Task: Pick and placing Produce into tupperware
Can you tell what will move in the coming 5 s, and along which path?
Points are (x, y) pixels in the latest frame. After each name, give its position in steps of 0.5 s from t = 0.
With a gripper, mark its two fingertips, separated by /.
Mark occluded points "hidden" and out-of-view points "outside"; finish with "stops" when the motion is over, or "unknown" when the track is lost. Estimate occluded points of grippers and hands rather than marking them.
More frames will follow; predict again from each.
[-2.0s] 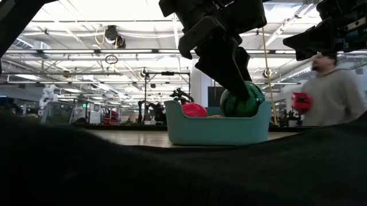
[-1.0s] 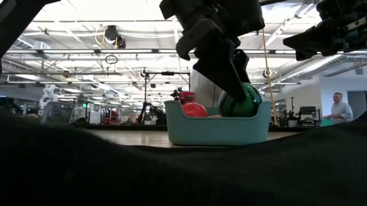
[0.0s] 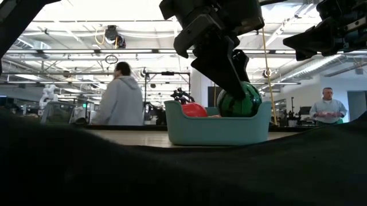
green toy watermelon: (240, 102) (241, 116) stops
robot's left gripper: (252, 99)/(242, 98) (254, 99)/(242, 97) (230, 53)/(216, 49) outside outside (120, 10)/(120, 10) (92, 3)/(92, 3) (96, 25)/(96, 25) (94, 35)/(94, 35) (91, 39)/(91, 39) (84, 35)/(84, 35)
robot's right gripper: (284, 41)/(284, 41) (284, 41)/(284, 41) (284, 41)/(284, 41) (284, 40)/(284, 40) (283, 30)/(283, 30) (282, 23)/(282, 23) (285, 13)/(285, 13) (290, 16)/(290, 16) (292, 21)/(292, 21) stops

